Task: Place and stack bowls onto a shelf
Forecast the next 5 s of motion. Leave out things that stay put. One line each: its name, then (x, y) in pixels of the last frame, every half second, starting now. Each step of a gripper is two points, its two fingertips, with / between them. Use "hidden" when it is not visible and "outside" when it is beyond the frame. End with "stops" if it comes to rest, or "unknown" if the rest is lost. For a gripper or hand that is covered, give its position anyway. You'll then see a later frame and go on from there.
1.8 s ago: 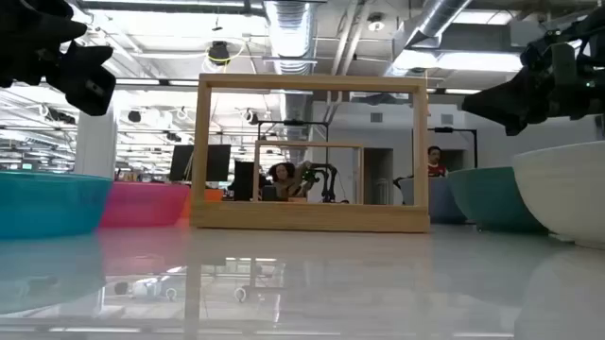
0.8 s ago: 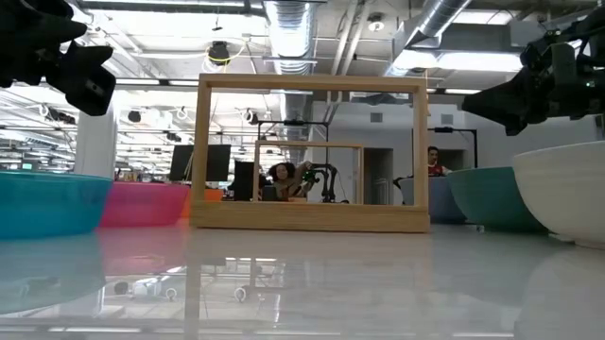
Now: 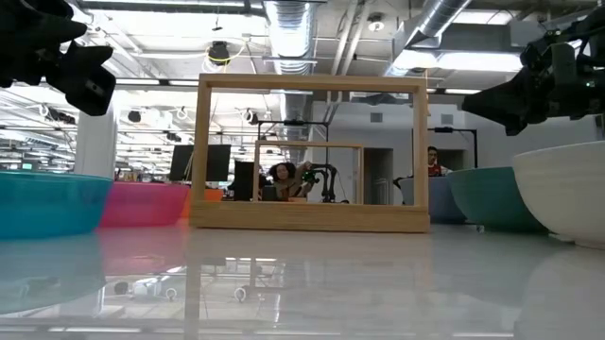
blue-gray bowl: (438, 200) (438, 200) (438, 200) (438, 200) (438, 200) (438, 200) (438, 200) (438, 200) (435, 193) (407, 137) (367, 114)
robot's left gripper: (105, 54)/(81, 36) (144, 58)/(136, 43) (146, 45)/(142, 26) (142, 49)/(140, 31) (135, 35)/(132, 19) (126, 9)/outside (130, 10)/outside (130, 15)/outside (127, 26)/outside (126, 29)/outside (125, 31)/(131, 1)
robot's right gripper: (464, 109)/(462, 114) (464, 108)/(462, 113) (476, 33)/(471, 46) outside/(487, 3) (473, 9)/(480, 19) (473, 95)/(496, 99) (463, 141)/(487, 142) (473, 191)/(500, 193) (483, 191)/(484, 191) (434, 138)/(435, 138) (386, 95)/(387, 95)

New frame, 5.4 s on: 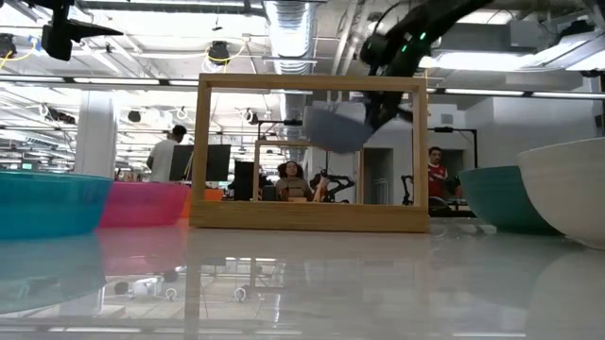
blue-gray bowl: (337, 129) (331, 177) (329, 179) (328, 182) (336, 172) (341, 165) (333, 174) (325, 183) (322, 187) stops
wooden frame shelf: (310, 154) (310, 154) (306, 152) (302, 150) (297, 148) stops
robot's right gripper: (363, 138)/(364, 138) (360, 179)/(361, 179) (365, 183)/(366, 184) (358, 182)/(359, 183) (362, 181)/(363, 181) (366, 150)/(367, 151) (355, 175)/(356, 175) (353, 177)/(354, 177) (355, 178)/(356, 178) (353, 177)/(356, 178) (350, 175)/(362, 177)

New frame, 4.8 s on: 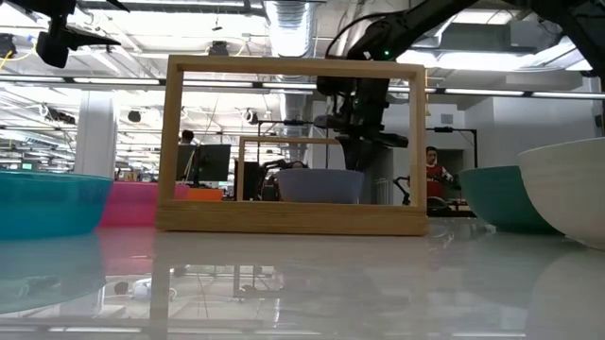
robot's left gripper: (124, 40)/(131, 11) (124, 39)/(132, 10) (128, 36)/(134, 6) (148, 27)/outside outside (233, 60)/(233, 60) (260, 128)/(260, 128) (260, 134)/(260, 134) (276, 115)/(276, 115) (288, 136)/(288, 136) (287, 141)/(287, 141)
robot's right gripper: (351, 177)/(359, 178) (348, 148)/(361, 151) (329, 107)/(337, 112) (327, 38)/(335, 45) (344, 17)/(351, 25) outside outside outside outside stops

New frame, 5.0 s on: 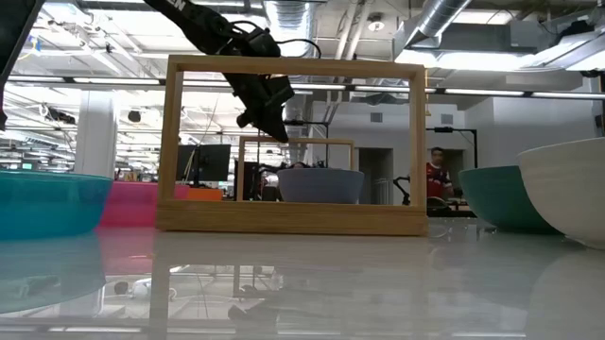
robot's left gripper: (287, 141)/(287, 141) (286, 139)/(286, 139) (275, 138)/(275, 138) (239, 160)/(239, 160) (255, 155)/(255, 155) (250, 48)/(250, 48) outside outside outside outside outside
robot's right gripper: outside outside outside outside outside outside (352, 65)/(356, 74) (351, 142)/(359, 143) (357, 159)/(369, 160) (349, 164)/(369, 166) (355, 171)/(379, 172)

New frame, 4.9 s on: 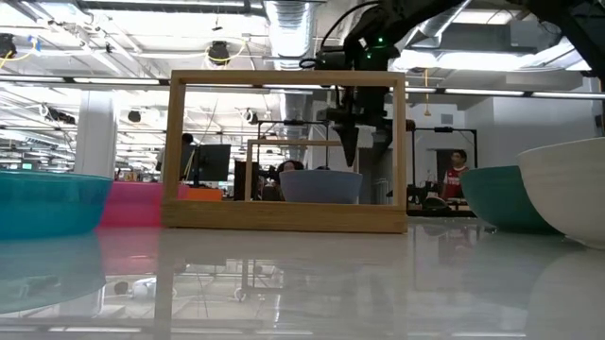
green bowl: (517, 198) (517, 198) (517, 198) (517, 198) (517, 198) (517, 198) (517, 198) (515, 198) (506, 197) (497, 195) (409, 141)
robot's left gripper: outside outside (213, 6)/outside (213, 6)/outside (214, 5)/outside (214, 4)/outside (215, 1)/outside outside (217, 0)/outside stops
robot's right gripper: (352, 166)/(375, 168) (357, 182)/(375, 184) (365, 183)/(366, 183) (360, 182)/(363, 182) (357, 181)/(361, 182) (353, 166)/(365, 169) (437, 126)/(448, 125) (514, 159)/(530, 159) (546, 181)/(559, 180) (544, 177)/(545, 178) (434, 110)/(435, 111)

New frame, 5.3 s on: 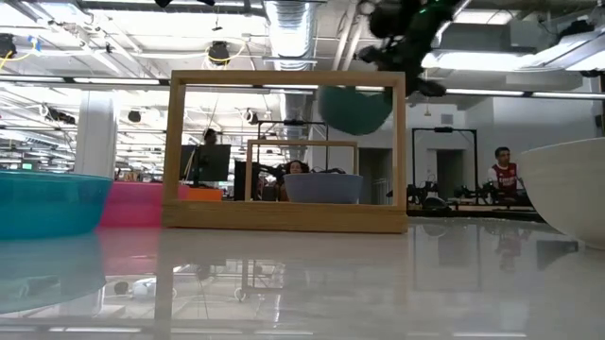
green bowl: (356, 109) (335, 147) (331, 156) (328, 164) (326, 169) (325, 173) (324, 177) (324, 180) stops
robot's left gripper: (215, 5)/outside (215, 5)/outside (215, 5)/outside (215, 5)/outside (215, 5)/outside (215, 5)/outside (215, 5)/outside (215, 5)/outside (214, 6)/outside (215, 5)/outside (252, 30)/(254, 21)
robot's right gripper: (383, 115)/(385, 115) (364, 149)/(365, 150) (362, 150)/(363, 151) (355, 149)/(359, 150) (345, 144)/(357, 150) (347, 132)/(347, 133) (358, 150)/(359, 151) (351, 141)/(351, 141) (353, 164)/(354, 164) (350, 129)/(351, 130) (441, 44)/(444, 51)

